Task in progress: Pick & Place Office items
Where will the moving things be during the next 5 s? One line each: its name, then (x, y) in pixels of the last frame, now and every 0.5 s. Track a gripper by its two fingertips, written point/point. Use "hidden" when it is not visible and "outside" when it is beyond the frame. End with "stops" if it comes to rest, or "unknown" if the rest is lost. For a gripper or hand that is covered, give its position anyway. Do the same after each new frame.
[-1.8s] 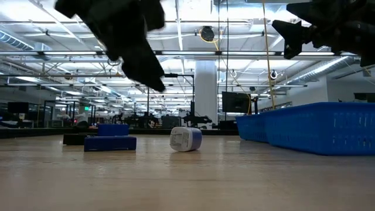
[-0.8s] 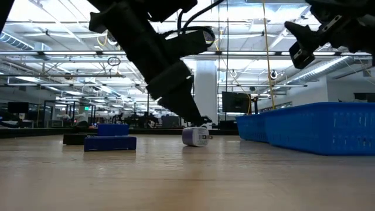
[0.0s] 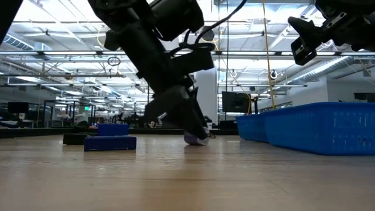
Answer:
purple and white USB charger: (197, 136) (196, 135) (193, 136) (193, 136) (193, 136) (203, 126) (237, 86) (238, 82) (239, 79) stops
robot's left gripper: (207, 128)/(206, 136) (203, 130)/(210, 131) (201, 135)/(211, 136) (194, 139)/(200, 145) (192, 138)/(199, 142) (204, 130)/(209, 131) (238, 88)/(245, 83) (239, 85)/(245, 80) (240, 82)/(246, 78) stops
robot's right gripper: outside/(289, 15) outside/(289, 15) outside/(289, 16) outside/(289, 19) outside/(289, 19) outside/(289, 19) (296, 19)/(281, 39) (267, 52)/(258, 65) (252, 68)/(243, 83) (243, 66)/(236, 78) (246, 65)/(238, 78)

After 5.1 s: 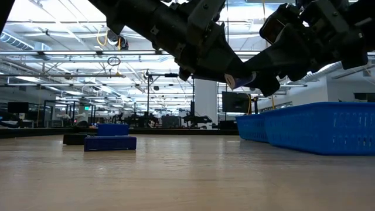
purple and white USB charger: (240, 77) (241, 76) (244, 70) (236, 83) (241, 75) (243, 71) (245, 68) (245, 64) (242, 59) (245, 57) (254, 22)
robot's left gripper: (239, 83)/(245, 78) (239, 84)/(245, 79) (240, 83)/(246, 77) (238, 85)/(245, 80) (243, 78)/(249, 72) (244, 75)/(251, 69) (247, 71)/(254, 65) (246, 71)/(254, 64) (244, 66)/(257, 50) (220, 19)/outside outside
robot's right gripper: (248, 64)/(238, 78) (249, 62)/(240, 77) (254, 54)/(245, 70) (254, 58)/(246, 71) (253, 60)/(243, 76) (253, 57)/(244, 73) (259, 51)/(246, 70) (252, 55)/(245, 66) (253, 50)/(246, 60) (254, 48)/(247, 58) (264, 15)/(254, 28)

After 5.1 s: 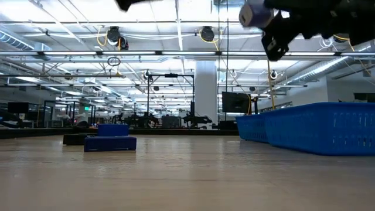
purple and white USB charger: (257, 13) (260, 39) (282, 85) (282, 100) (282, 111) (285, 118) hidden hidden hidden hidden hidden
robot's left gripper: outside (150, 29)/(149, 12) (150, 31)/(150, 15) (149, 34)/(149, 18) (150, 34)/(149, 18) (150, 34)/(150, 18) (150, 34)/(150, 18) (150, 34)/(150, 18) (150, 34)/(150, 18) (150, 33)/(150, 17) (149, 34)/(149, 14)
robot's right gripper: (265, 4)/(255, 18) (263, 31)/(262, 38) (282, 77)/(283, 79) (281, 91)/(282, 92) (284, 104)/(284, 105) (281, 113)/(281, 114) (283, 116)/(283, 117) (282, 115)/(282, 117) (282, 101)/(283, 104) (263, 40)/(263, 50) (281, 23)/(272, 37)

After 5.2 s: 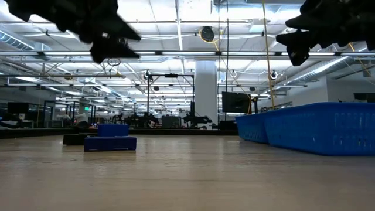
small blue box: (113, 132) (113, 132) (113, 132) (113, 132) (113, 132) (124, 125) (173, 78) (222, 34) (231, 33) (240, 32) (247, 31)
robot's left gripper: (142, 53)/(142, 36) (108, 108)/(117, 103) (104, 132)/(112, 133) (103, 135)/(111, 137) (108, 133)/(114, 134) (115, 131)/(117, 131) (170, 67)/(172, 65) (222, 35)/(224, 31) (242, 29)/(245, 24) (242, 28)/(245, 23) (240, 32)/(243, 27)
robot's right gripper: (287, 22)/(277, 35) (295, 30)/(284, 41) (296, 31)/(285, 42) (296, 32)/(285, 43) (296, 33)/(285, 44) (296, 33)/(285, 44) (295, 34)/(285, 45) (286, 33)/(277, 44) (307, 4)/(281, 24) (263, 11)/(245, 32) (257, 16)/(245, 30)

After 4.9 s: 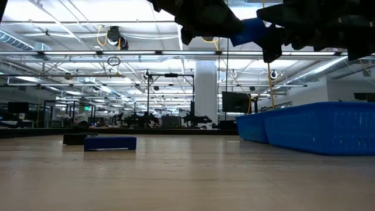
small blue box: (247, 32) (248, 29) (247, 17) (255, 6) (282, 33) (301, 82) (308, 108) hidden hidden hidden hidden
robot's left gripper: (240, 32)/(243, 27) (240, 32)/(243, 27) (233, 17)/(235, 11) (219, 3)/outside (209, 1)/outside (171, 18)/(170, 10) (166, 28)/(166, 20) (166, 29)/(166, 21) (166, 29)/(165, 21) (139, 74)/(139, 67) (88, 121)/(93, 116)
robot's right gripper: (258, 13)/(245, 30) (254, 22)/(248, 29) (258, 12)/(254, 17) (270, 25)/(266, 28) (296, 12)/(290, 17) (309, 74)/(304, 77) (304, 108)/(300, 110) (299, 96)/(292, 101) (298, 44)/(287, 55) stops

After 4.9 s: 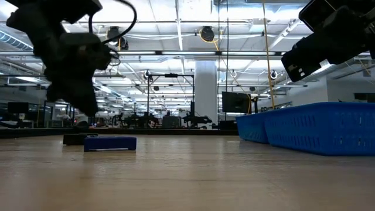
black stapler: (80, 139) (80, 139) (89, 139) (98, 139) (107, 138) (112, 138) (133, 137) (140, 137) (140, 137) (150, 138) (157, 138)
robot's left gripper: (97, 115)/(99, 111) (77, 134)/(100, 120) (92, 141)/(114, 130) (120, 116)/(132, 111) (95, 139)/(112, 136) (107, 143)/(120, 142) (133, 136)/(134, 138) (148, 121)/(149, 123) (145, 126)/(140, 133) (145, 136)/(137, 140) (151, 143)/(147, 146)
robot's right gripper: (298, 43)/(286, 53) (298, 43)/(286, 53) (296, 41)/(285, 51) (296, 41)/(284, 51) (296, 38)/(284, 48) stops

